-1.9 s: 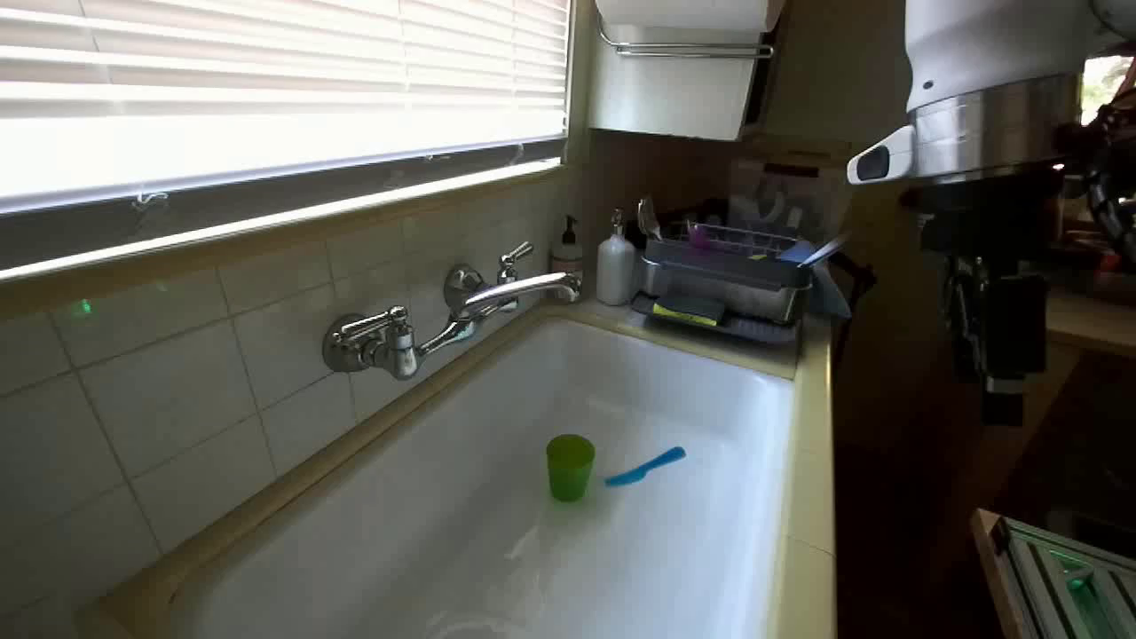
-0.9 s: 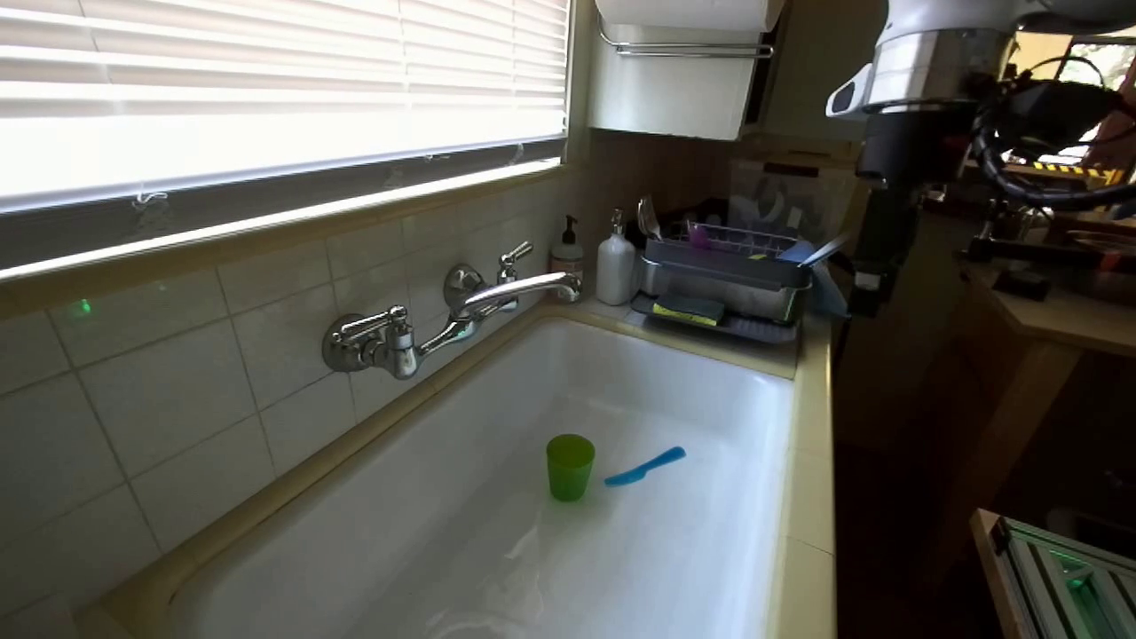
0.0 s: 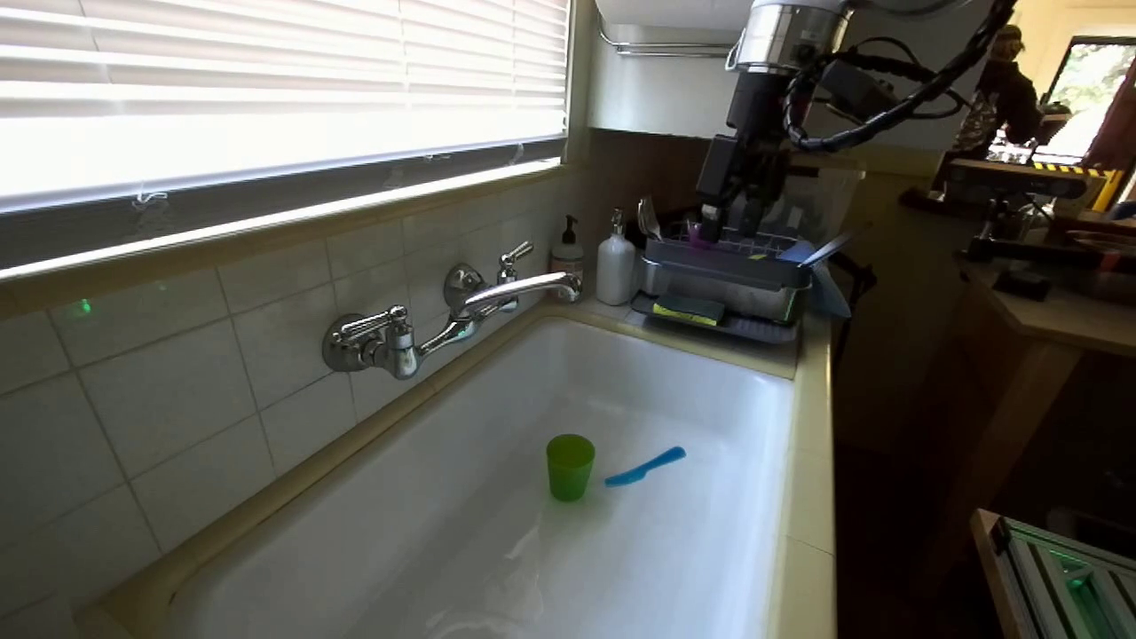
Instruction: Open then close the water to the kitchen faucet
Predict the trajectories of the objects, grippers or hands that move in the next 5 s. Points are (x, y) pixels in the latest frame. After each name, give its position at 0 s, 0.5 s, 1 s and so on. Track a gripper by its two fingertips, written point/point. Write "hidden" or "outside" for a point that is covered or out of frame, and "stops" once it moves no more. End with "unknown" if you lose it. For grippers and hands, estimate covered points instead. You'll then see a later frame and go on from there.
gripper: (745, 237)/(710, 242) (722, 223)/(681, 223) (663, 213)/(619, 208) (627, 216)/(586, 214) (604, 213)/(564, 213) (597, 213)/(556, 212) (582, 215)/(543, 214) (554, 229)/(517, 232) (546, 237)/(511, 244) stops

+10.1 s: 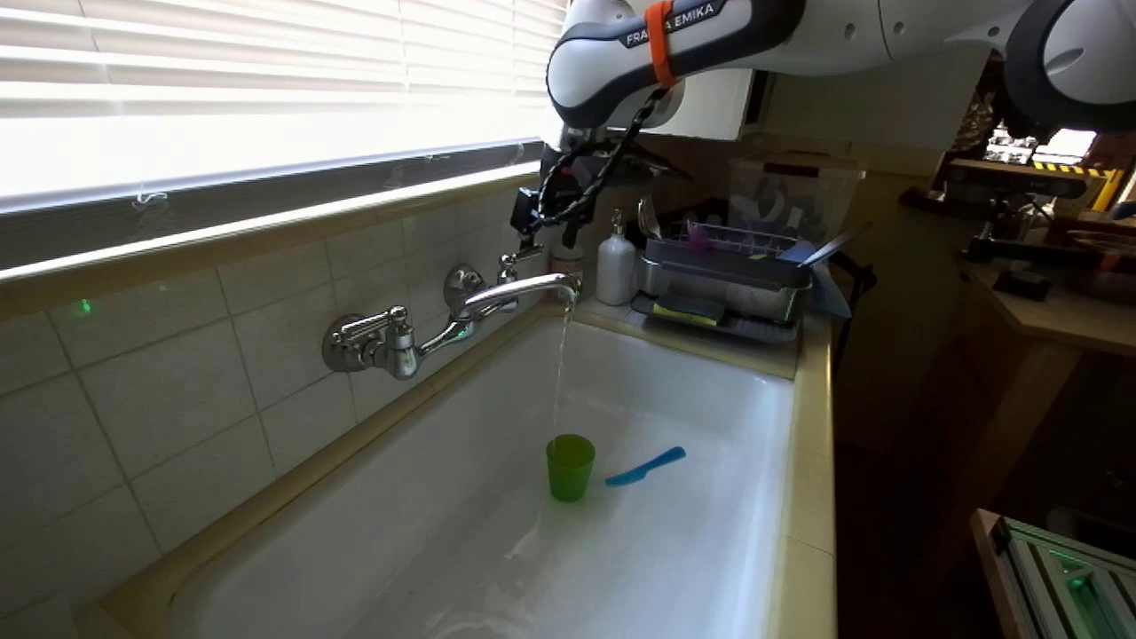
gripper: (568, 247)/(529, 255) (570, 247)/(532, 256) (587, 242)/(550, 253) (601, 245)/(565, 257) (588, 254)/(553, 266) (570, 254)/(535, 265) (565, 256)/(530, 266) (566, 259)/(531, 268) (566, 261)/(530, 268) (569, 257)/(533, 264) (588, 236)/(555, 243)

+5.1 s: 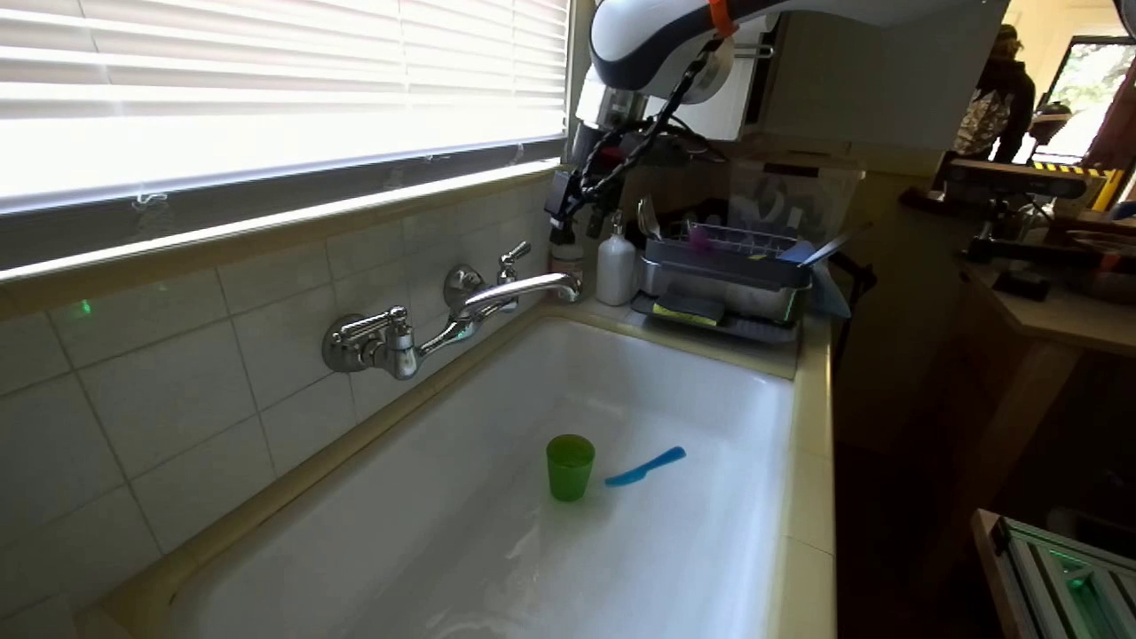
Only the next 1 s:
gripper: (592, 237)/(559, 244) (617, 252)/(591, 263) (634, 257)/(612, 271)

